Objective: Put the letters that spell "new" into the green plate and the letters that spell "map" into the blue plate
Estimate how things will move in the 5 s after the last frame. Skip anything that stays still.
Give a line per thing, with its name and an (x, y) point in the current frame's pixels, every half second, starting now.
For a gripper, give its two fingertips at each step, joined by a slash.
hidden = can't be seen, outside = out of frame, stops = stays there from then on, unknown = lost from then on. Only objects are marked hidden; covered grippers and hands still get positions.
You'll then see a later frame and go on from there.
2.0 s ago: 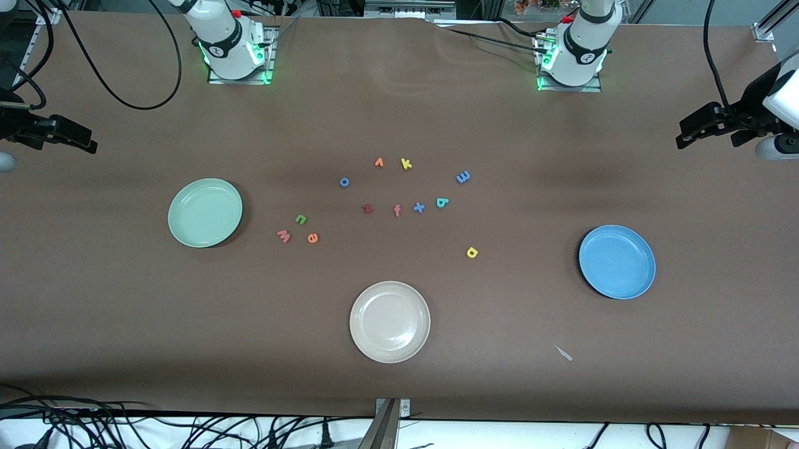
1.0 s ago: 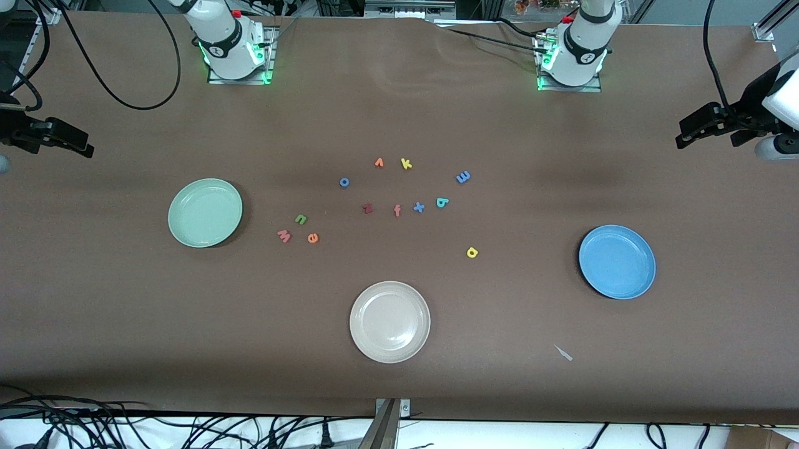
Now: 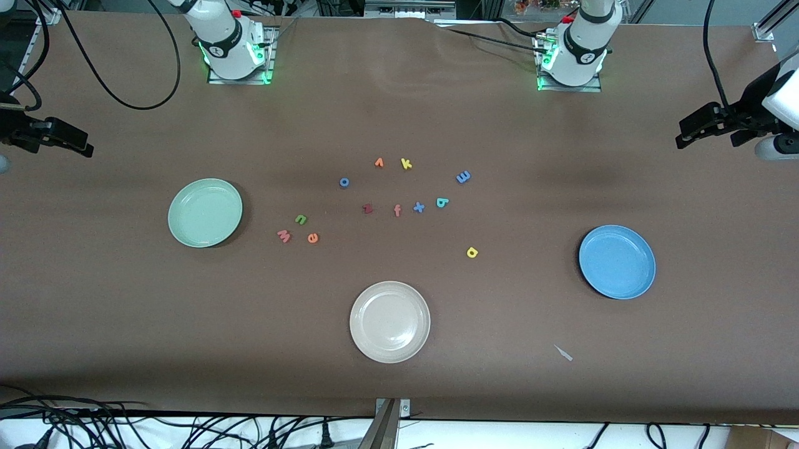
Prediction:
robot's left gripper: (678, 143)/(729, 142) (678, 143)/(729, 142) (678, 144)/(729, 142) (678, 144)/(729, 142) (678, 144)/(729, 142) (678, 144)/(729, 142) (678, 144)/(729, 142) (678, 144)/(729, 142) (671, 149)/(721, 147) (609, 168)/(653, 171) (502, 191)/(543, 196)
robot's right gripper: (40, 149)/(89, 152) (41, 148)/(90, 151) (38, 146)/(87, 150) (38, 146)/(87, 150) (38, 146)/(87, 150) (38, 146)/(87, 150) (38, 146)/(87, 150) (39, 146)/(88, 150) (80, 158)/(127, 162) (158, 203)/(198, 212) (223, 210)/(254, 230)

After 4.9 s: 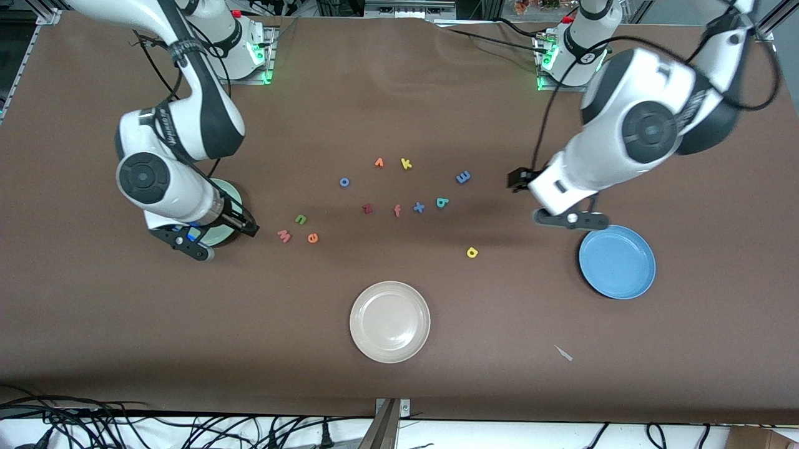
robot's left gripper: (517, 187)/(558, 192) (468, 197)/(504, 202) (438, 194)/(471, 196) (432, 197)/(463, 198) (431, 200)/(456, 201) (433, 200)/(455, 200) (433, 200)/(453, 200) (436, 200)/(448, 200) (437, 201)/(448, 201) (455, 216)/(467, 216) (527, 235)/(540, 239)
robot's right gripper: (217, 210)/(250, 228) (248, 208)/(271, 232) (272, 211)/(291, 235) (274, 218)/(292, 241) (279, 226)/(290, 240) (282, 231)/(288, 239) (259, 227)/(266, 235) (217, 214)/(225, 221) (206, 196)/(220, 208) (217, 201)/(241, 221) (269, 202)/(290, 224)

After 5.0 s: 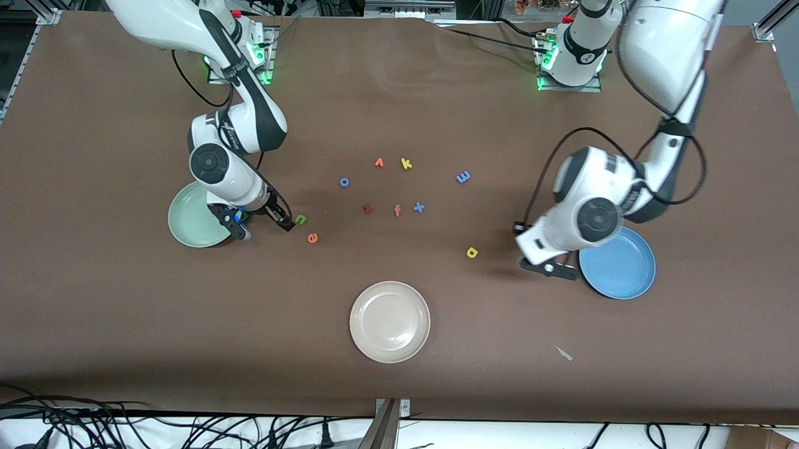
green letter n: (301, 220) (301, 220) hidden hidden hidden hidden hidden (191, 206) hidden (191, 206) (191, 206)
robot's left gripper: (525, 235)/(538, 238) (601, 243)/(614, 248) (599, 240)/(618, 249) (585, 232)/(617, 247) (541, 215)/(574, 228) (489, 190)/(520, 202) (473, 181)/(502, 195) (464, 173)/(488, 193) (462, 168)/(483, 187) (459, 165)/(475, 181) (455, 167)/(468, 179)
robot's right gripper: (268, 202)/(289, 224) (281, 204)/(302, 226) (290, 207)/(305, 222) (295, 213)/(303, 221) (290, 215)/(297, 220) (234, 207)/(241, 212) (193, 202)/(202, 206) (175, 200)/(187, 206) (188, 204)/(218, 215) (251, 211)/(281, 219) (287, 225)/(313, 229)

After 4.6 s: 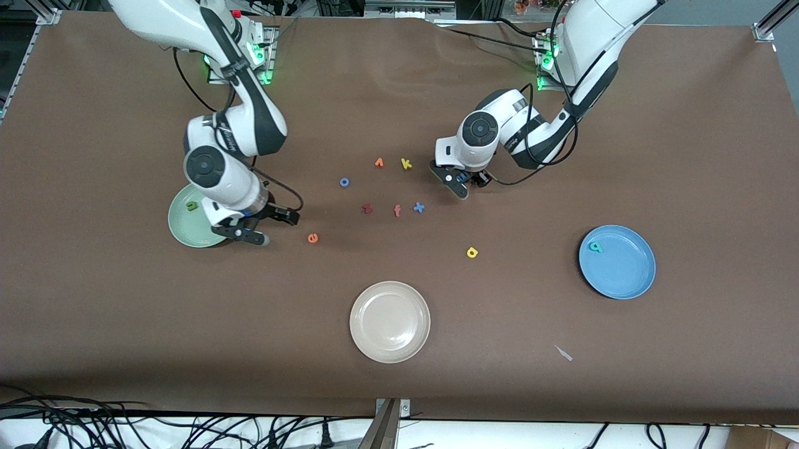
orange letter e: (313, 237) (313, 237) (313, 237) (313, 237) (313, 237) (305, 236) (266, 230) (216, 227) (206, 226) stops
blue letter m: (463, 177) hidden hidden hidden hidden hidden hidden hidden hidden (605, 258) (605, 258)
robot's left gripper: (459, 166)/(474, 180) (454, 168)/(466, 179) (455, 171)/(464, 179) (457, 173)/(464, 179) (468, 181)/(476, 187) (522, 208)/(532, 214) (597, 235)/(608, 241) (605, 249)/(616, 255) (591, 255)/(624, 272) (511, 244)/(545, 252) (457, 242)/(490, 240)
robot's right gripper: (262, 214)/(291, 222) (294, 226)/(320, 230) (295, 233)/(320, 235) (302, 236)/(320, 237) (306, 238)/(318, 238) (304, 239)/(314, 239) (261, 227)/(272, 228) (205, 226)/(216, 226) (190, 223)/(212, 223) (173, 220)/(210, 219) (115, 203)/(159, 203)

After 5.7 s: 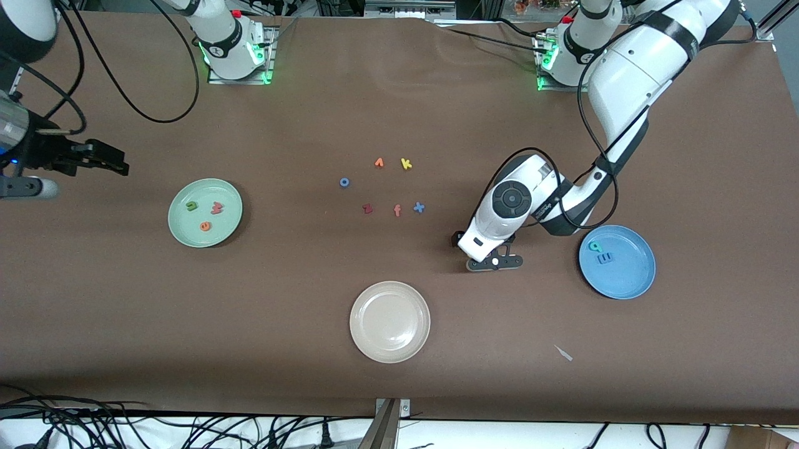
robot's left gripper: (462, 245)/(494, 243) (462, 249)/(491, 247) (465, 250)/(487, 249) (471, 250)/(484, 250) (475, 251)/(486, 251) (538, 253)/(550, 255) (599, 252)/(610, 257) (609, 245)/(639, 259) (636, 213)/(674, 226) (693, 177)/(738, 182) (681, 142)/(735, 149)
robot's right gripper: (76, 170)/(123, 170) (48, 132)/(98, 132) (47, 134)/(96, 135) (51, 139)/(102, 139) stops

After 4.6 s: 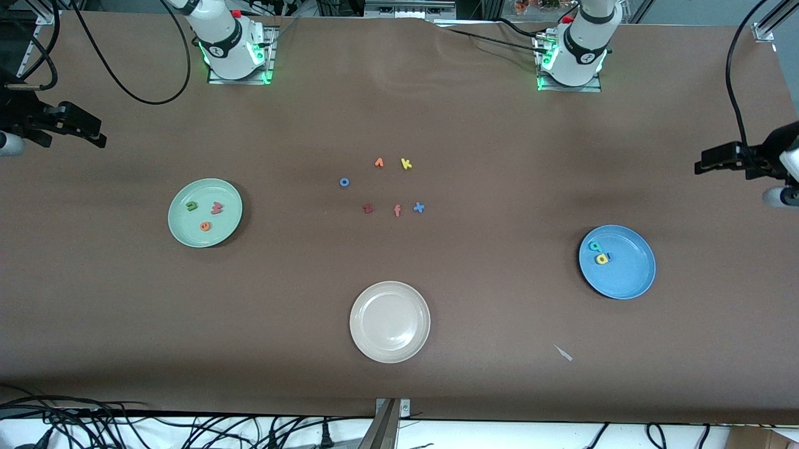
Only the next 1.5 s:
robot's left gripper: (696, 169)/(744, 174) (684, 144)/(737, 151) (686, 153)/(738, 159) (686, 154)/(737, 159)

